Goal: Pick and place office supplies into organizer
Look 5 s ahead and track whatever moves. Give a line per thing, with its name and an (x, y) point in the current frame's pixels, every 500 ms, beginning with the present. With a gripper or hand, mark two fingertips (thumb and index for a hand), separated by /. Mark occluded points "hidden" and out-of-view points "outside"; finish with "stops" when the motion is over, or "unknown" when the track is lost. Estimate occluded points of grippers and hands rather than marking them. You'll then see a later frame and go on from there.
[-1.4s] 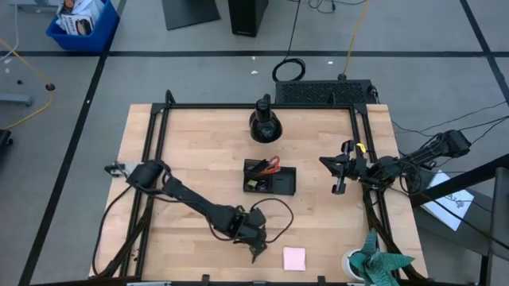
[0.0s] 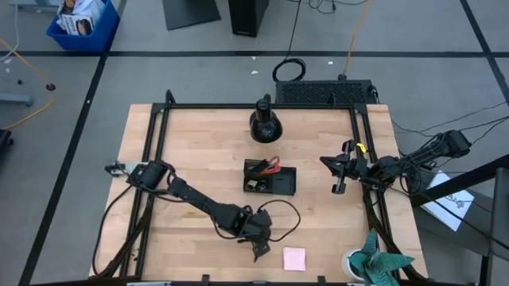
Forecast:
robot's left gripper: (257, 228)/(261, 237) (245, 223)/(248, 230) (251, 222)/(252, 230) (261, 224)/(261, 233) (248, 226)/(249, 230) (230, 231)/(230, 232) (234, 230)/(234, 236) (246, 230)/(246, 244) (248, 227)/(248, 240) (246, 230)/(247, 239) (248, 231)/(248, 233)

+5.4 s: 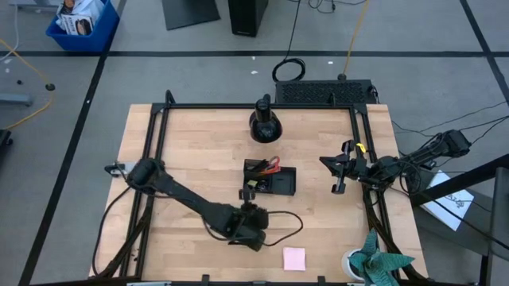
robot's left gripper: (261, 209)/(261, 211) (266, 167)/(266, 167) (261, 166)/(261, 166) (255, 162)/(255, 163) (237, 146)/(238, 147) (236, 141)/(236, 142) (244, 146)/(241, 153) (248, 144)/(245, 151) (245, 151)/(245, 151) (242, 151)/(242, 151) (246, 147)/(246, 147)

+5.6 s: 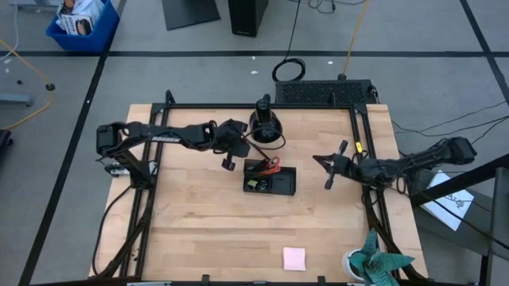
black desk organizer: (270, 178) (270, 178) (270, 178) (270, 178) (270, 184) (270, 186) stops
red-handled scissors: (270, 167) (270, 167) (270, 167) (270, 167) (271, 173) (271, 175) stops
robot's left gripper: (250, 148)/(250, 148) (253, 153)/(253, 153) (251, 143)/(251, 143) (248, 155)/(248, 155) (250, 163)/(250, 164) (250, 169)/(250, 169) (246, 152)/(246, 153) (250, 147)/(246, 154) (256, 145)/(253, 150) stops
robot's right gripper: (314, 155)/(314, 155) (308, 162)/(308, 162) (305, 160)/(305, 160) (302, 163)/(302, 163) (293, 167)/(293, 167) (288, 172)/(288, 172) (288, 170)/(288, 169) (288, 167)/(288, 165) (287, 162)/(288, 160) stops

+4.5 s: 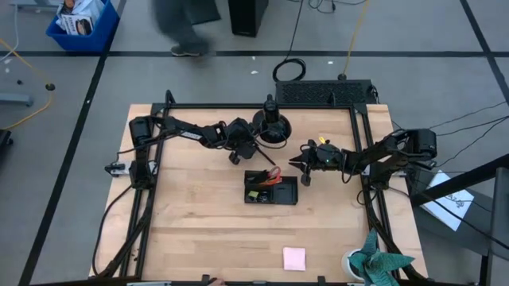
black pen: (264, 155) (264, 156) (264, 156) (263, 155) (261, 152) (262, 151) (261, 152) (262, 153) (241, 159) (239, 160) (235, 163)
human hand: (211, 284)/(220, 280) outside outside outside outside outside outside (218, 284)/(233, 278) (213, 284)/(226, 280) outside outside
robot's left gripper: (258, 145)/(256, 149) (257, 147)/(254, 151) (254, 152)/(251, 156) (251, 157)/(250, 158) (244, 156)/(243, 156) (252, 158)/(252, 158) (257, 148)/(257, 148) (265, 145)/(264, 146) (256, 150)/(256, 150) (245, 158)/(245, 158) (234, 167)/(234, 167)

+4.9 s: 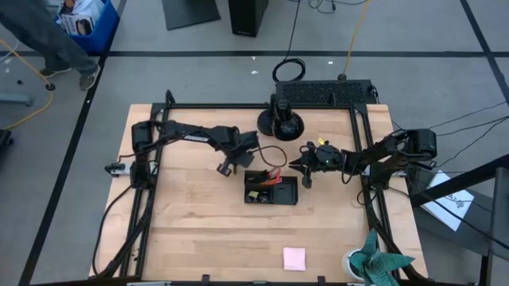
black pen: (235, 163) hidden (228, 164) (228, 164) (228, 164) (240, 161) (251, 158) (261, 165) (267, 183) (263, 182) (260, 181)
robot's left gripper: (235, 165)/(235, 165) (228, 174)/(228, 174) (239, 166)/(239, 166) (231, 151)/(235, 156) (230, 155)/(234, 162) (234, 160)/(234, 160) (242, 142)/(242, 143) (267, 179)/(267, 180) (272, 182)/(272, 182) (266, 180)/(266, 181) (259, 183)/(259, 183)

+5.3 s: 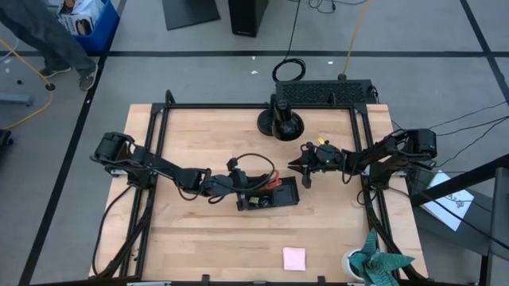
robot's left gripper: (258, 181)/(259, 182) (258, 182)/(259, 185) (258, 182)/(259, 186) (243, 201)/(244, 205) (248, 223)/(248, 226) (251, 210)/(251, 213) (251, 219)/(251, 222) (245, 221)/(244, 226) (245, 215)/(244, 220) stops
robot's right gripper: (287, 165)/(287, 162) (287, 165)/(287, 162) (287, 165)/(287, 162) (288, 165)/(288, 162) (288, 173)/(289, 170) (288, 178)/(288, 176) (288, 174)/(289, 171) (298, 158)/(299, 156) (308, 142)/(310, 140) (316, 123)/(319, 121) (307, 123)/(310, 121)

